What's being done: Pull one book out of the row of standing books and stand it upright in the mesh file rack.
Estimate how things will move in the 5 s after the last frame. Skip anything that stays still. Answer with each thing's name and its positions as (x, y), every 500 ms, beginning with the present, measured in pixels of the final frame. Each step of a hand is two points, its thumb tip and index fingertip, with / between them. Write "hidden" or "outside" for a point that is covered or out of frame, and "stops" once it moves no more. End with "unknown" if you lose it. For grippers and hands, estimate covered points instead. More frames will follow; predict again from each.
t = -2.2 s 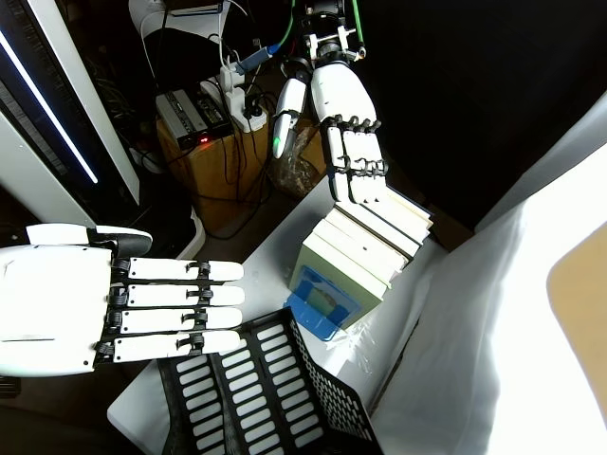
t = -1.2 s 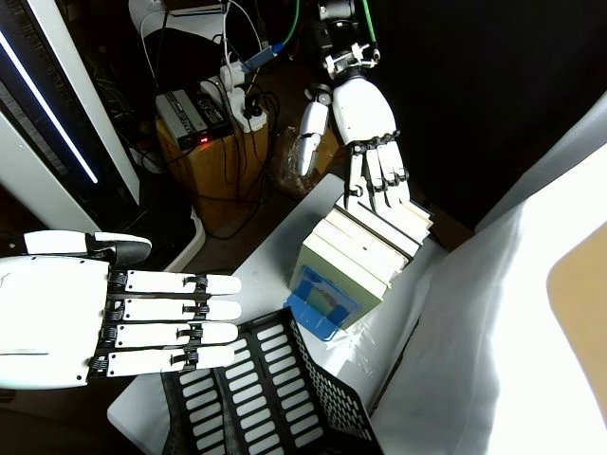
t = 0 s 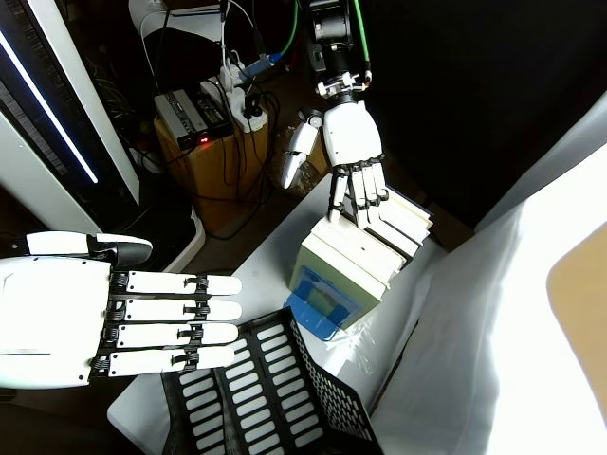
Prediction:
beige paperback book: (355, 249) (342, 242) (329, 234) (319, 228) (317, 227) (320, 229) (329, 233) (329, 233) (330, 234) (332, 237) (321, 235)
left robot hand: (151, 249)/(241, 284) (150, 250)/(240, 286) (149, 251)/(239, 288) (149, 251)/(238, 290) (149, 251)/(239, 290) (149, 252)/(238, 291) (148, 255)/(236, 293) (147, 258)/(235, 295) stops
right robot hand: (285, 187)/(333, 222) (266, 173)/(312, 210) (247, 158)/(292, 197) (230, 148)/(274, 189) (228, 145)/(274, 191) (230, 142)/(275, 191) (229, 139)/(277, 190) (242, 142)/(291, 190) (266, 161)/(312, 197) (259, 172)/(306, 210) (242, 165)/(285, 206)

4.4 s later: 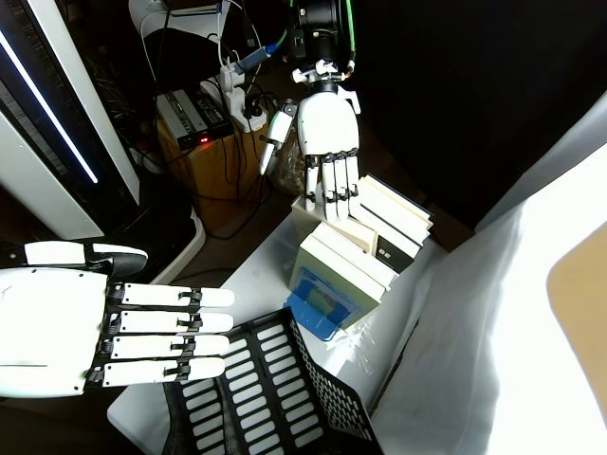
beige paperback book: (334, 237) (323, 235) (317, 231) (313, 226) stops
left robot hand: (146, 260)/(234, 298) (146, 260)/(234, 299) (146, 260)/(234, 300) (146, 261)/(234, 301) (142, 261)/(231, 284) (174, 224)/(252, 216) (205, 198)/(264, 177) (236, 189)/(274, 162) (259, 182)/(288, 152) (265, 177)/(303, 151) (265, 174)/(307, 157)
right robot hand: (263, 173)/(310, 210) (245, 166)/(289, 207) (235, 157)/(276, 198) (230, 148)/(270, 191) (250, 137)/(290, 181) (315, 127)/(366, 152) (348, 121)/(413, 137) (357, 122)/(424, 134) stops

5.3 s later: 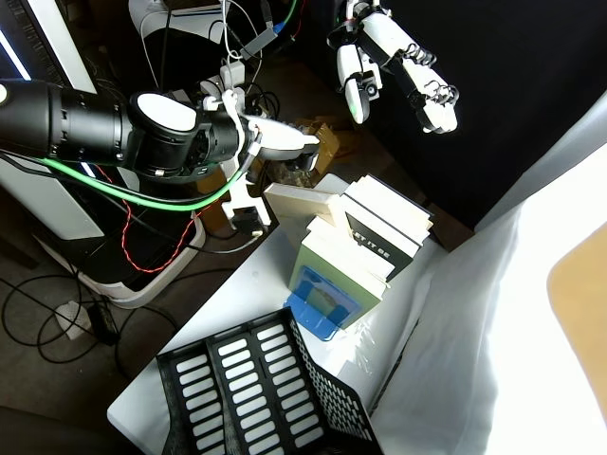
left robot hand: (267, 173)/(306, 159) (267, 178)/(303, 164) (268, 185)/(305, 170) (268, 192)/(310, 174) (267, 195)/(312, 174) (267, 196)/(317, 167) (268, 212)/(321, 179) (268, 217)/(319, 187) (268, 220)/(319, 191) (269, 223)/(321, 194) (270, 225)/(322, 197)
right robot hand: (360, 122)/(428, 131) (362, 118)/(430, 129) (361, 118)/(428, 128) (360, 120)/(426, 126) (357, 120)/(423, 127) (349, 133)/(424, 148) (338, 145)/(415, 166) (336, 149)/(417, 173) (336, 146)/(414, 176) (336, 142)/(408, 179) (335, 137)/(399, 178)

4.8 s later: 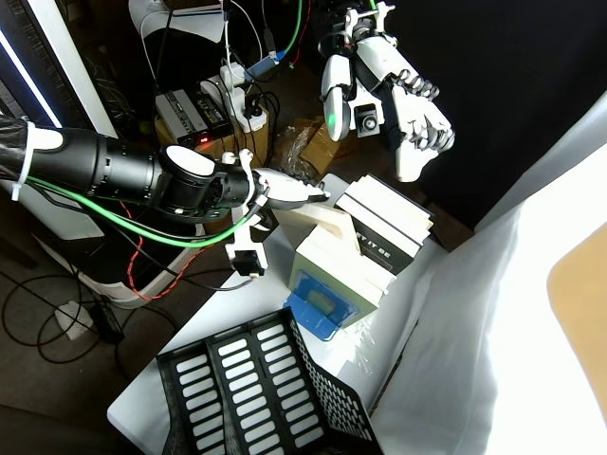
beige paperback book: (317, 232) (318, 234) (317, 235) (322, 240) (322, 240) (317, 245) stops
left robot hand: (269, 225)/(322, 196) (270, 227)/(322, 198) (267, 226)/(322, 198) (273, 233)/(322, 200) (272, 234)/(322, 202) (268, 232)/(306, 214) stops
right robot hand: (336, 140)/(404, 180) (335, 133)/(392, 174) (346, 166)/(414, 214) (344, 192)/(422, 261) (333, 202)/(414, 283) (339, 208)/(420, 291) (339, 206)/(419, 289) (338, 205)/(418, 288) stops

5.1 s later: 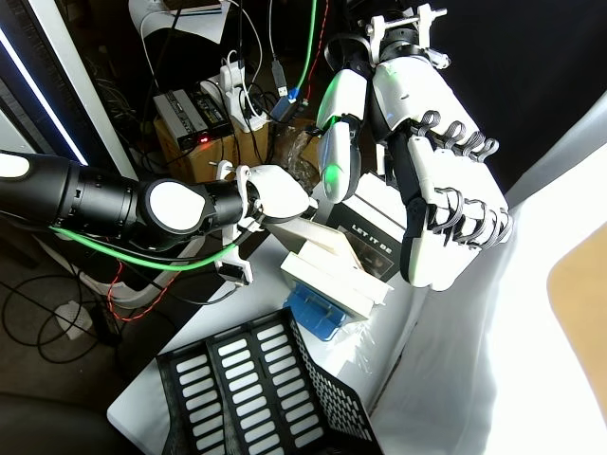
beige paperback book: (317, 245) (320, 237) (319, 239) (317, 242) (316, 245) (315, 247) (315, 247) (315, 247) (313, 244) (310, 238) (308, 233)
left robot hand: (268, 232)/(306, 214) (266, 233)/(317, 200) (264, 234)/(315, 202) (263, 234)/(311, 208) (262, 235)/(307, 213) (262, 235)/(303, 219) (262, 235)/(303, 219) (263, 235)/(303, 219) (260, 230)/(300, 215) (253, 223)/(293, 207) (247, 218)/(288, 200)
right robot hand: (335, 202)/(416, 285) (330, 201)/(410, 283) (336, 195)/(418, 276) (340, 191)/(423, 270) (345, 187)/(427, 264) (349, 183)/(432, 258) (351, 182)/(433, 255) (353, 179)/(437, 251) (365, 175)/(451, 246) (381, 171)/(469, 234) (392, 167)/(480, 225)

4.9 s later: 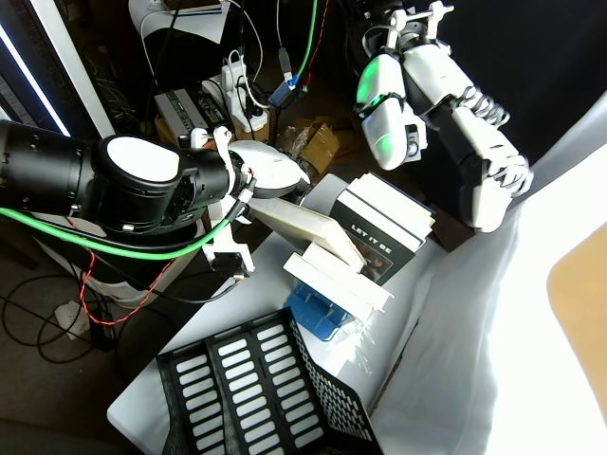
beige paperback book: (308, 234) (305, 229) (308, 223) (311, 221) (312, 222) (306, 237) (286, 270) (263, 311) (239, 352) (255, 371) (282, 385)
left robot hand: (249, 219)/(288, 201) (242, 212)/(285, 196) (244, 206)/(287, 190) (243, 202)/(287, 185) (240, 199)/(286, 181) (228, 200)/(279, 182) (213, 222)/(270, 206) (206, 267)/(268, 257) (198, 312)/(266, 307) (229, 338)/(291, 334) (269, 358)/(323, 356)
right robot hand: (390, 169)/(479, 227) (400, 162)/(483, 217) (405, 160)/(481, 210) (425, 143)/(500, 190) (434, 141)/(530, 164) (427, 152)/(549, 149) (421, 147)/(532, 155) (413, 139)/(518, 150) (405, 131)/(505, 145) (397, 127)/(496, 140) (390, 126)/(488, 136)

